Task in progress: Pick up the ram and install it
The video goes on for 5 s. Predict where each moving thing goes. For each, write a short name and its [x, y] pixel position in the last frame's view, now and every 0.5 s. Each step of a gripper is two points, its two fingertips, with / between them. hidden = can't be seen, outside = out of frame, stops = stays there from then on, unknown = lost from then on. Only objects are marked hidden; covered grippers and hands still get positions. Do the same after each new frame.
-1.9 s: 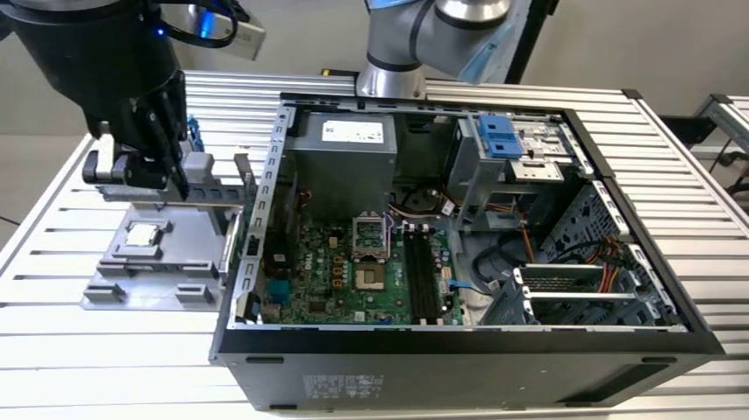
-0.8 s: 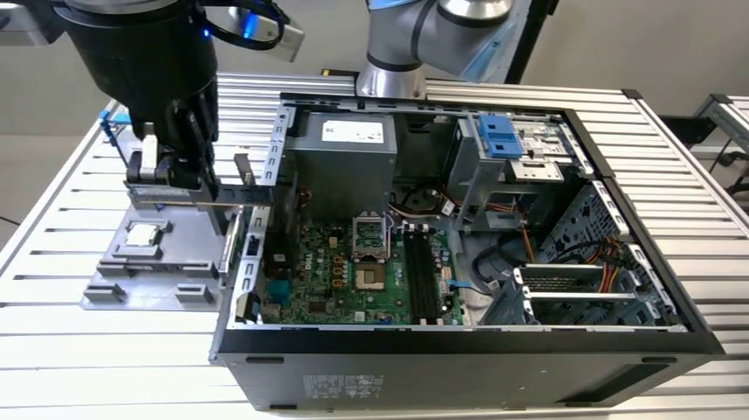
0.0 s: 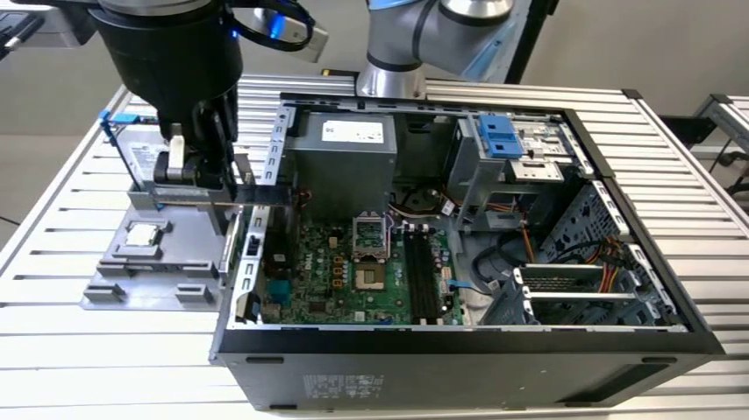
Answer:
RAM stick: [220, 195] [231, 195] [243, 195] [254, 195] [266, 195] [277, 195] [287, 195] [297, 195] [307, 195] [317, 195] [326, 195]
gripper: [225, 193]/[225, 193] [237, 194]/[237, 194] [248, 194]/[248, 194] [259, 194]/[259, 194] [271, 194]/[271, 194] [281, 194]/[281, 194] [292, 194]/[292, 194] [302, 195]/[302, 195] [311, 195]/[311, 195] [321, 195]/[321, 195] [330, 195]/[330, 195]

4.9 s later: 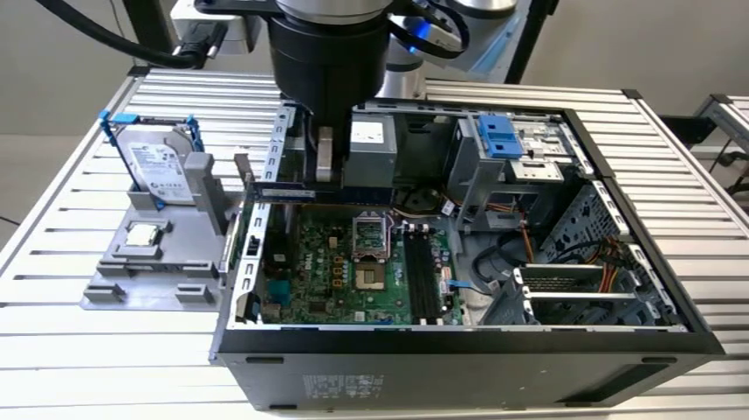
RAM stick: [324, 195] [333, 195] [341, 195] [349, 195] [359, 195] [370, 195] [381, 195] [393, 195] [406, 195] [417, 196] [429, 196]
gripper: [328, 195]/[328, 195] [337, 195]/[337, 195] [344, 195]/[344, 195] [353, 195]/[353, 195] [363, 196]/[363, 196] [373, 196]/[373, 196] [385, 196]/[385, 196] [396, 196]/[396, 196] [407, 196]/[407, 196] [418, 196]/[418, 196] [429, 197]/[429, 197]

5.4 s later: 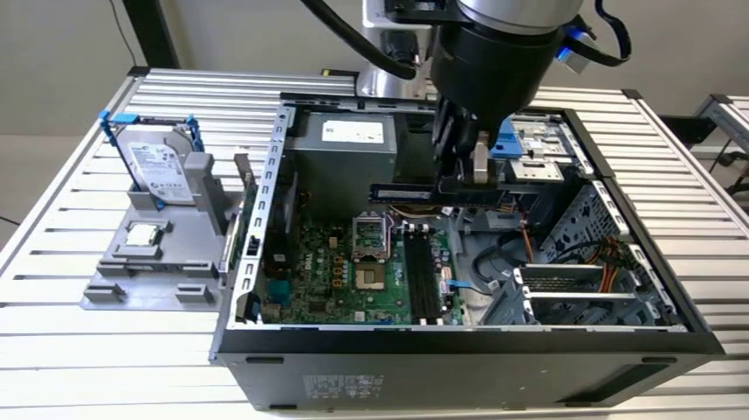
RAM stick: [439, 196] [448, 196] [456, 197] stops
gripper: [438, 197]/[438, 197] [448, 197]/[448, 197] [456, 197]/[456, 197] stops

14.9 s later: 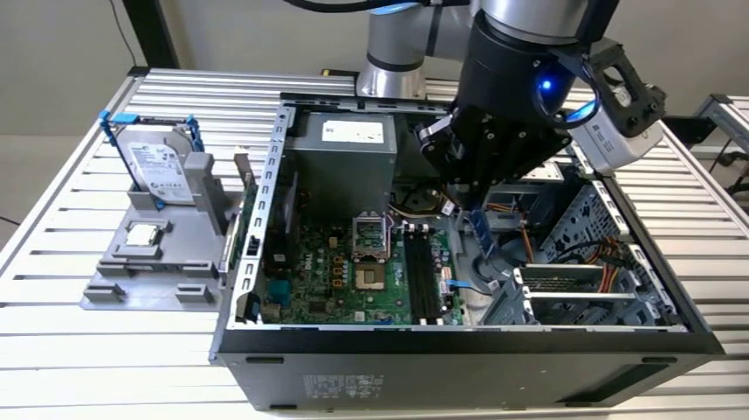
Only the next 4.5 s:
RAM stick: [469, 204] [472, 200] [475, 197] [477, 193] [475, 192] stops
gripper: [469, 203]/[469, 203] [473, 200]/[473, 200] [475, 194]/[475, 194] [474, 189]/[474, 189] [472, 184]/[472, 184] [471, 186]/[471, 186] [471, 186]/[471, 186] stops

